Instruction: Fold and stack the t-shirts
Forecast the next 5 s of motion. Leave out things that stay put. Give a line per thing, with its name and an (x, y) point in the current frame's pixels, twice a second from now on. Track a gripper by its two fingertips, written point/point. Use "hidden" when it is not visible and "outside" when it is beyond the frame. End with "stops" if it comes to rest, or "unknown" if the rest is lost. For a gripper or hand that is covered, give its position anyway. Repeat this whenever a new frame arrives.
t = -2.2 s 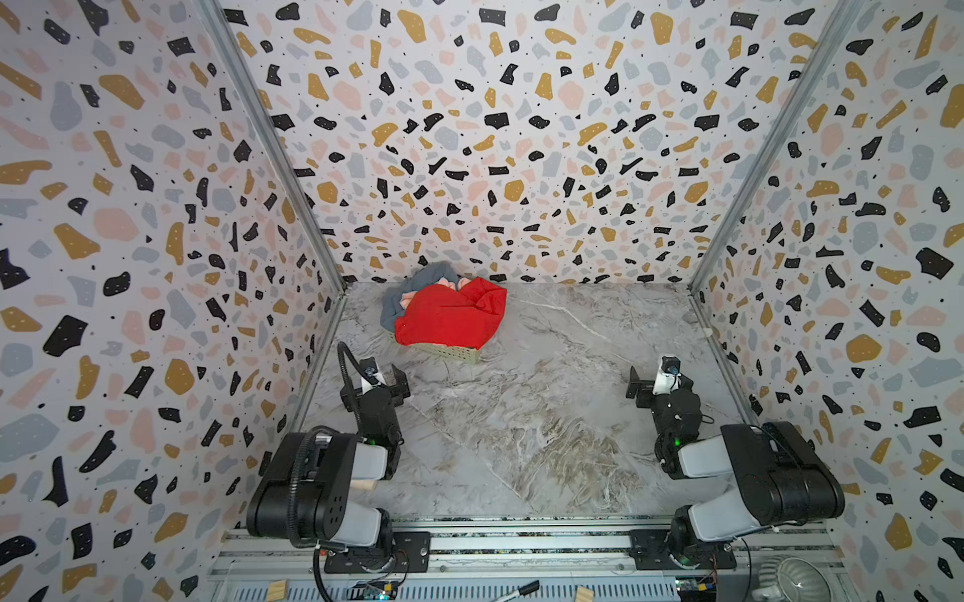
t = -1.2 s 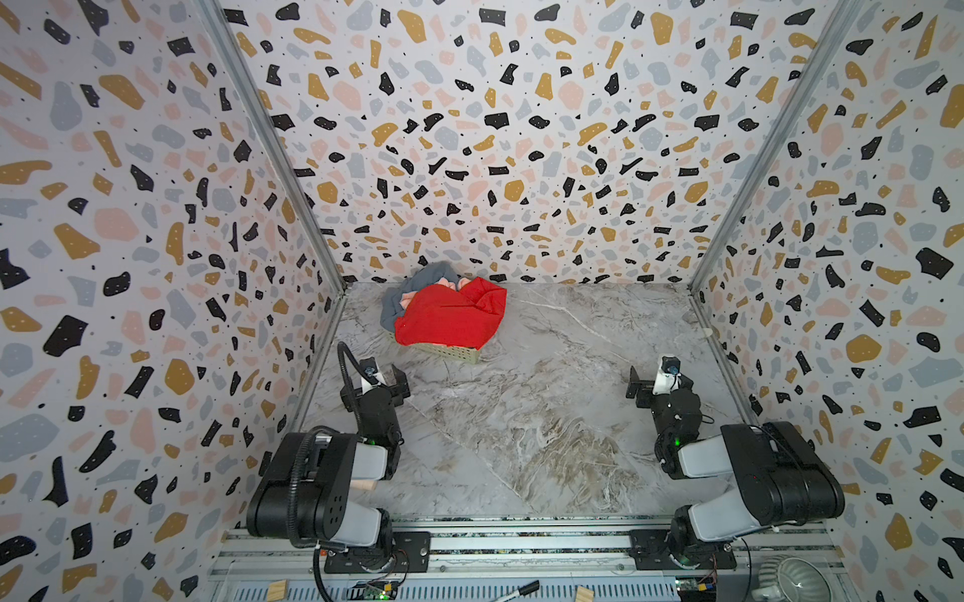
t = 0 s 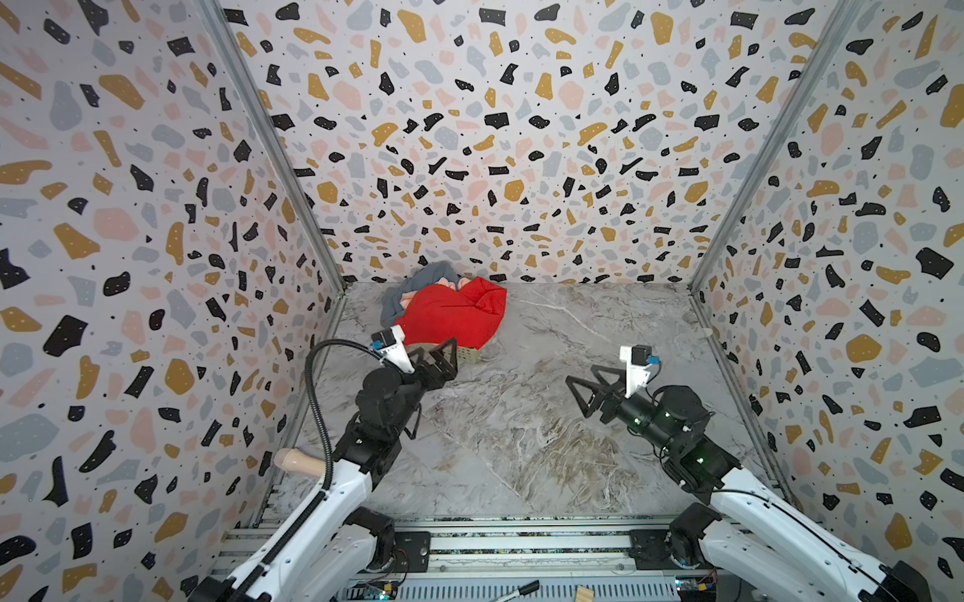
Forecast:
red t-shirt: (452, 315) (452, 315) (452, 315) (451, 311) (462, 301) (535, 367) (564, 409) (560, 413) (532, 403) (516, 393) (514, 391)
pale woven basket: (449, 330) (449, 330) (449, 330) (449, 330) (449, 330) (446, 328) (445, 327) (438, 326) (404, 325) (390, 325) (391, 326)
pink t-shirt: (441, 307) hidden hidden hidden (446, 312) (441, 307) (441, 307) (436, 307) (399, 306) (380, 307) (383, 309)
grey-blue t-shirt: (416, 292) (416, 292) (416, 292) (416, 292) hidden (414, 296) (414, 296) (409, 296) (374, 290) (363, 284) (364, 284)
robot's left gripper: (425, 349)/(454, 340) (452, 365)/(480, 353) (429, 286)/(456, 280) (447, 302)/(447, 302) (488, 244)/(488, 244) (544, 262)/(545, 262) (513, 293)/(543, 299) (529, 322)/(558, 325) (463, 333)/(492, 325) (443, 343)/(474, 336) (472, 388)/(506, 391)
robot's right gripper: (571, 377)/(592, 369) (568, 376)/(591, 374) (580, 333)/(613, 332) (586, 336)/(620, 338) (593, 335)/(626, 337) (599, 329)/(633, 332) (591, 343)/(624, 345) (568, 377)/(596, 378) (561, 386)/(589, 387) (550, 392)/(579, 386) (557, 438)/(588, 427)

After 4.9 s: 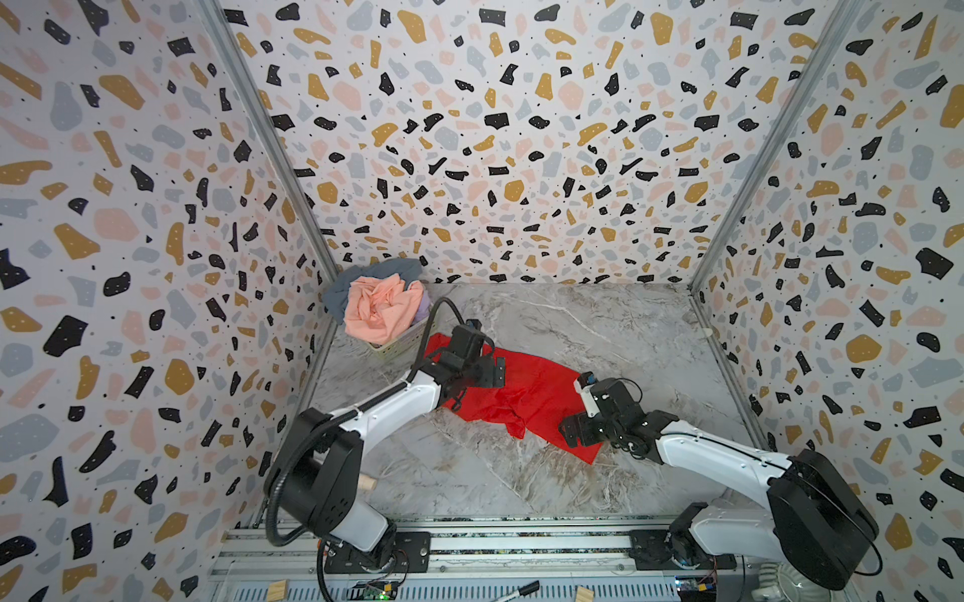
red t-shirt: (514, 391) (515, 390) (511, 376) (529, 360) (543, 347) (544, 339) (543, 337) (541, 335) (542, 328) (528, 358) (518, 337)
robot's left gripper: (470, 368)/(504, 369) (459, 418)/(487, 420) (463, 390)/(464, 390) (454, 321)/(454, 321) (490, 309)/(502, 310) (468, 308)/(497, 310) (482, 353)/(506, 356) (495, 353)/(495, 353) (454, 297)/(455, 297) (447, 315)/(447, 315) (375, 233)/(375, 233)
robot's right gripper: (559, 427)/(590, 419) (560, 436)/(578, 431) (578, 388)/(580, 388) (607, 329)/(609, 327) (577, 326)/(599, 323) (588, 326)/(616, 326) (571, 369)/(597, 371) (583, 365)/(584, 365) (633, 300)/(633, 300) (638, 307)/(638, 306) (683, 291)/(683, 291)

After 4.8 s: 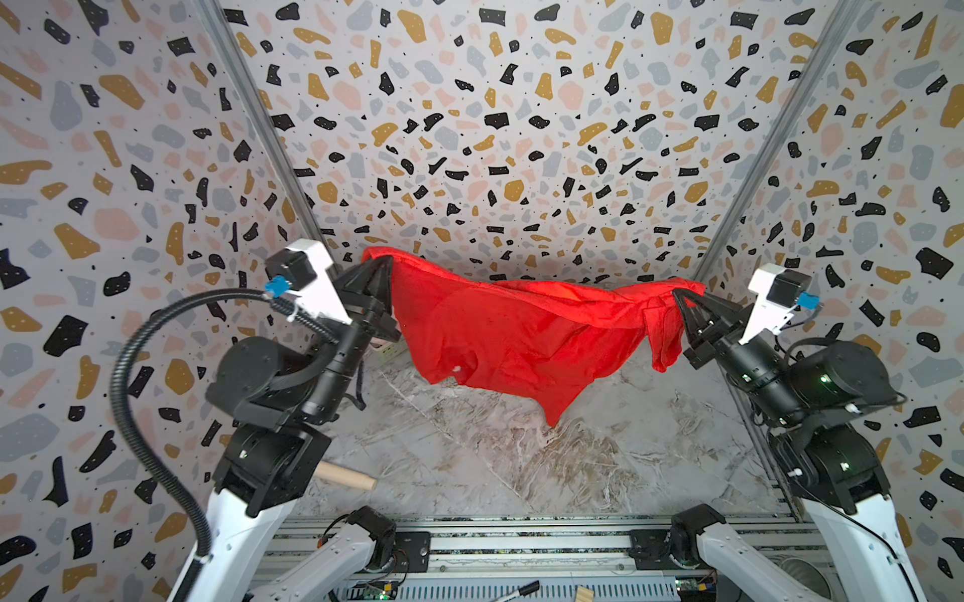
red t-shirt: (524, 327) (509, 352) (539, 379) (539, 376) (539, 375) (542, 368) (548, 337) (524, 323) (540, 334) (531, 353) (532, 351)
robot's left gripper: (389, 251)/(389, 251) (453, 207)/(454, 207) (503, 265)/(530, 271) (467, 369)/(495, 370) (462, 419)/(489, 415) (489, 409)/(489, 409) (447, 299)/(447, 299) (454, 248)/(454, 248) (435, 270)/(435, 270) (462, 354)/(462, 354) (482, 303)/(493, 302)
robot's right gripper: (675, 287)/(676, 287) (638, 291)/(639, 291) (613, 334)/(634, 341) (613, 366)/(636, 376) (607, 372)/(629, 383) (613, 365)/(613, 365) (660, 293)/(660, 293) (636, 283)/(636, 283) (648, 307)/(649, 307) (615, 390)/(616, 391) (610, 378)/(611, 379)

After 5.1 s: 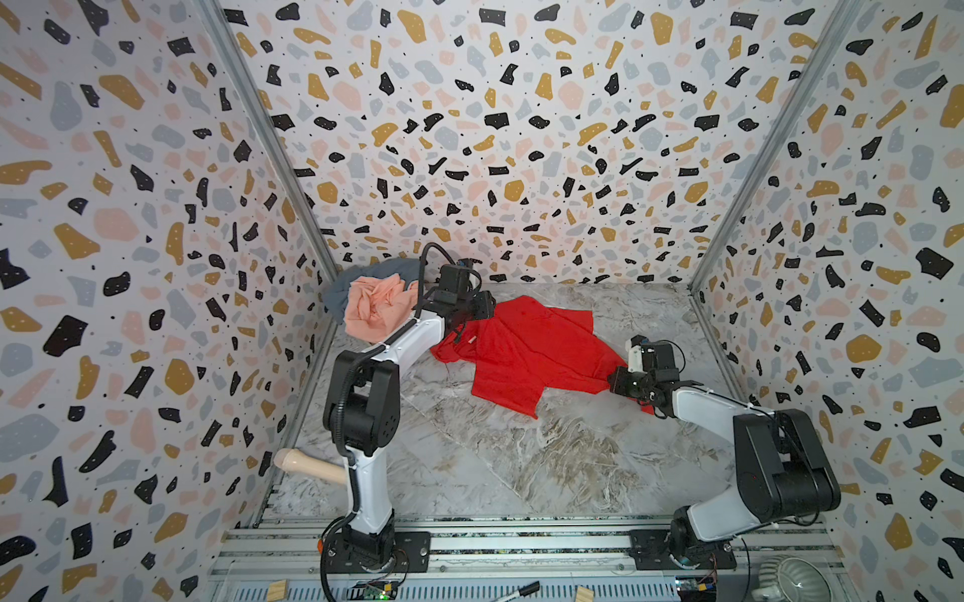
red t-shirt: (533, 349) (530, 346) (530, 346) (530, 346) (542, 341) (554, 345) (560, 319) (535, 324) (541, 351) (548, 360) (550, 362)
robot's left gripper: (479, 304)/(496, 302) (463, 365)/(485, 364) (470, 388)/(490, 387) (491, 382)/(491, 382) (454, 317)/(454, 317) (451, 274)/(451, 274) (474, 193)/(474, 193) (436, 314)/(444, 314) (444, 384)/(465, 380) (460, 450)/(482, 448) (472, 375)/(496, 373)
robot's right gripper: (608, 378)/(611, 378) (604, 375)/(619, 380) (631, 377)/(654, 389) (640, 400)/(644, 402) (691, 314)/(691, 314) (688, 270)/(689, 270) (682, 207)/(682, 207) (674, 312)/(674, 312) (646, 396)/(646, 396) (656, 393)/(656, 393) (659, 407)/(660, 407)

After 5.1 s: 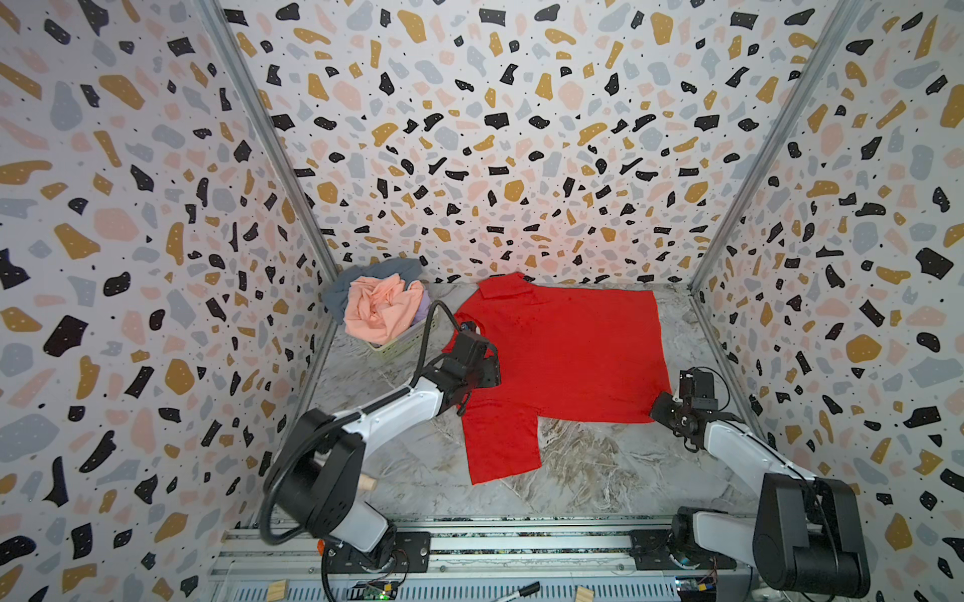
red t-shirt: (550, 363) (551, 364) (548, 365) (536, 372) stops
robot's left gripper: (474, 367)/(498, 364) (479, 350)/(500, 347) (468, 359)/(487, 354) (441, 385)/(461, 376) (440, 385)/(461, 378) (460, 433)/(482, 428) (471, 499)/(495, 496) (478, 455)/(505, 454) (460, 357)/(488, 352) (472, 328)/(495, 324) (472, 350)/(493, 346)
robot's right gripper: (661, 409)/(661, 409) (672, 395)/(690, 409) (634, 378)/(648, 387) (621, 373)/(636, 381) (630, 373)/(646, 382) (652, 385)/(674, 402) (662, 388)/(684, 407) (650, 382)/(670, 398) (612, 326)/(629, 336) (588, 322)/(601, 331) (601, 343)/(617, 353)

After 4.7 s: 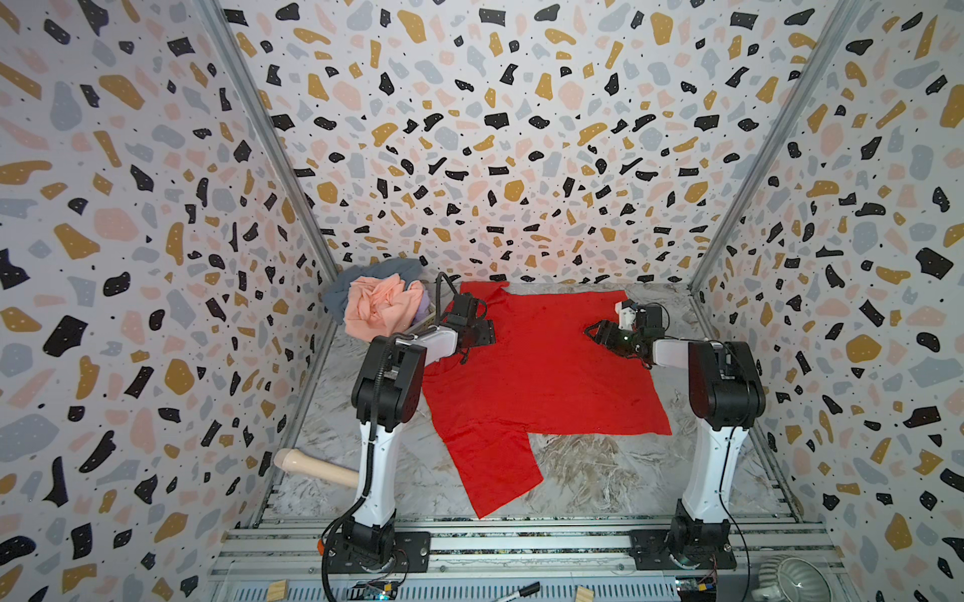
red t-shirt: (532, 375) (540, 383) (542, 385) stops
robot's left gripper: (473, 337)/(495, 332) (476, 359)/(497, 355) (483, 303)/(505, 302) (472, 310)/(493, 307) (470, 330)/(490, 326) (462, 337)/(483, 335) (466, 302)/(487, 300) (470, 310)/(486, 307) (483, 308)/(484, 308) (484, 308)/(484, 308) (483, 276)/(483, 276)
robot's right gripper: (587, 330)/(601, 340) (615, 350)/(631, 362) (622, 314)/(638, 324) (604, 309)/(621, 316) (598, 330)/(617, 335) (618, 347)/(639, 354) (633, 313)/(658, 322) (627, 324)/(650, 331) (629, 322)/(641, 325) (635, 324)/(635, 324) (649, 282)/(649, 282)

